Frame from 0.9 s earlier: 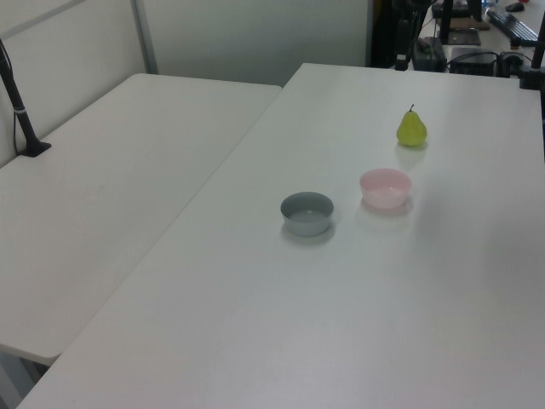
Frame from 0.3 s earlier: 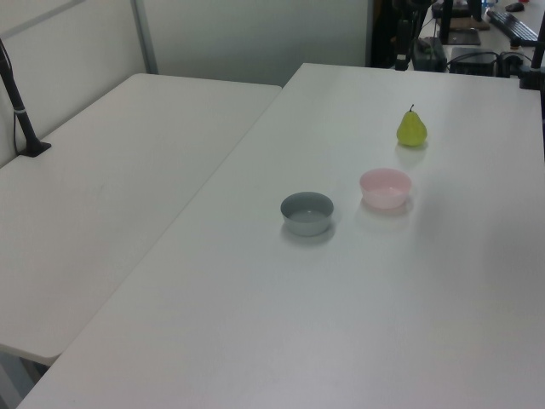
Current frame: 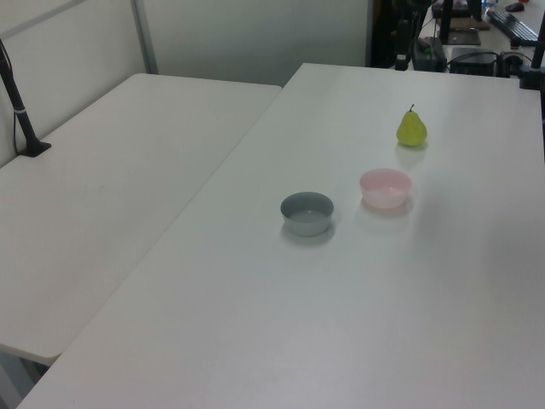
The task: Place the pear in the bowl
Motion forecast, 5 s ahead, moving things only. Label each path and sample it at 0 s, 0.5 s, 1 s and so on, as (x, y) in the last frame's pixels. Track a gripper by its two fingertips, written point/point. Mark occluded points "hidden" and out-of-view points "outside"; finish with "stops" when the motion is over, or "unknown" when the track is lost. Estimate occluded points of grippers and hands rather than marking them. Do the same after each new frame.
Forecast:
green pear: (411, 130) (411, 130) (411, 130) (411, 130) (411, 130) (411, 130) (411, 130) (412, 128) (417, 112) (415, 96) (403, 111)
gripper: (408, 56)/(401, 70) (408, 55)/(401, 69) (415, 45)/(417, 60) (426, 49)/(426, 66) (417, 79)/(415, 97) (410, 108)/(408, 126) (412, 120)/(410, 135) (412, 123)/(411, 136) (417, 106)/(416, 119) (418, 83)/(417, 96) (402, 104)/(401, 116)

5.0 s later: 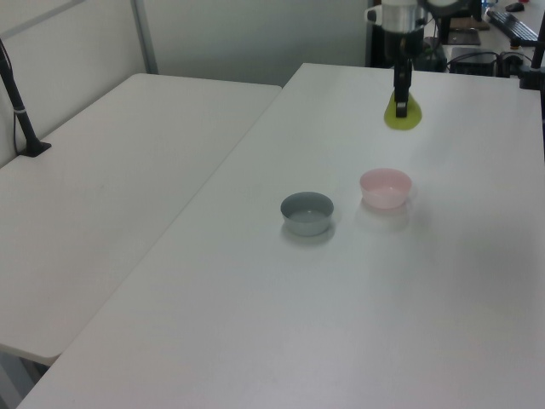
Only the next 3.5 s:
green pear: (403, 111) (388, 153) (382, 174) (382, 180) stops
gripper: (403, 103)/(401, 116) (388, 145)/(386, 158) (381, 166)/(380, 180) (380, 174)/(379, 190) (381, 165)/(378, 186) (388, 127)/(383, 149) (404, 70)/(394, 88) (407, 47)/(395, 58)

